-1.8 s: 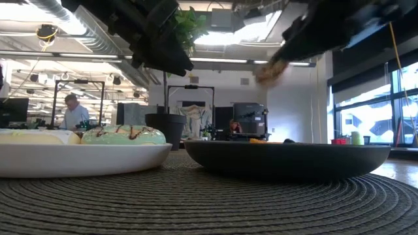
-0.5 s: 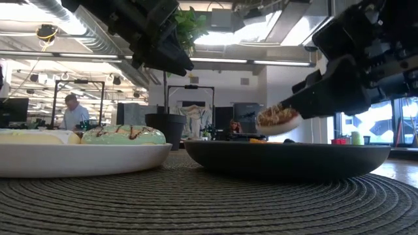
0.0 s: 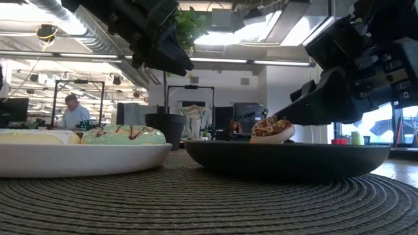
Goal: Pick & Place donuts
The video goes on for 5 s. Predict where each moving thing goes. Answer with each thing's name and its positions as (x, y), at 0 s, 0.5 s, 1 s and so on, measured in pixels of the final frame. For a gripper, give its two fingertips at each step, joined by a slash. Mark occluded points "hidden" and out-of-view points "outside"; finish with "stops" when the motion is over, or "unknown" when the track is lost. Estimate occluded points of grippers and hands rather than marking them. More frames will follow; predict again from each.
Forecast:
robot's left gripper: (186, 73)/(192, 69) (186, 73)/(192, 69) (186, 74)/(192, 69) (186, 74)/(192, 69) (187, 73)/(192, 68) (187, 73)/(192, 68) (187, 73)/(192, 68) (187, 73)/(192, 68) (187, 74)/(192, 68) (161, 72)/(165, 67) (154, 52)/(156, 42)
robot's right gripper: (276, 119)/(274, 120) (279, 119)/(272, 121) (287, 108)/(278, 111) outside/(417, 38) outside outside outside outside outside (263, 54)/(263, 54) (207, 79)/(207, 79)

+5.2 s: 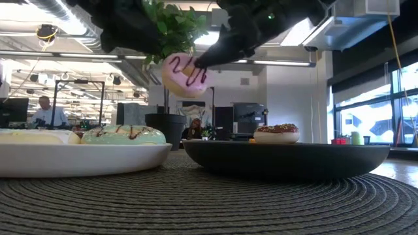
pink frosted donut with chocolate drizzle: (185, 76) (185, 75) (185, 74) (184, 73) (183, 71) (183, 71) (183, 70) (179, 68) (152, 79) (120, 93) (88, 106)
robot's left gripper: (160, 53)/(164, 44) (167, 63)/(173, 57) (168, 66)/(173, 59) (169, 66)/(174, 58) (168, 66)/(173, 60) (168, 66)/(173, 61) (170, 64)/(171, 62) (169, 63)/(169, 63) (124, 46)/(124, 46) (91, 78)/(91, 77) (87, 89)/(87, 89)
robot's right gripper: (198, 66)/(198, 66) (194, 58)/(194, 58) (193, 58)/(193, 58) (193, 58)/(193, 58) (191, 55)/(191, 55) (190, 52)/(190, 52) (190, 52)/(190, 52) (191, 49)/(191, 51) (232, 42)/(231, 47) (237, 46)/(235, 51) (237, 48)/(236, 52)

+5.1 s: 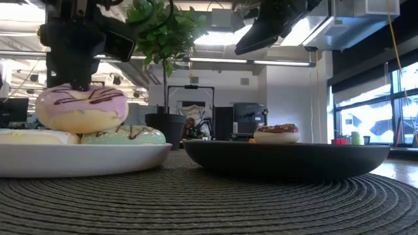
pink frosted donut with chocolate drizzle: (82, 109) (80, 110) (81, 111) (78, 113) (76, 114) stops
robot's left gripper: (82, 94)/(82, 94) (85, 101)/(86, 98) (79, 102)/(82, 93) (64, 102)/(70, 84) (66, 102)/(74, 85) (77, 88)/(81, 72) (148, 51)/(144, 37) (125, 28)/(116, 14) (108, 23)/(98, 9) (113, 40)/(107, 29) (117, 51)/(113, 42)
robot's right gripper: (238, 48)/(236, 53) (238, 49)/(237, 53) (240, 51)/(238, 55) (245, 57)/(243, 60) (250, 62)/(247, 65) (267, 66)/(261, 69) (314, 59)/(308, 67) (329, 58)/(321, 65) (337, 55)/(330, 63) (340, 61)/(334, 68) (335, 55)/(329, 63)

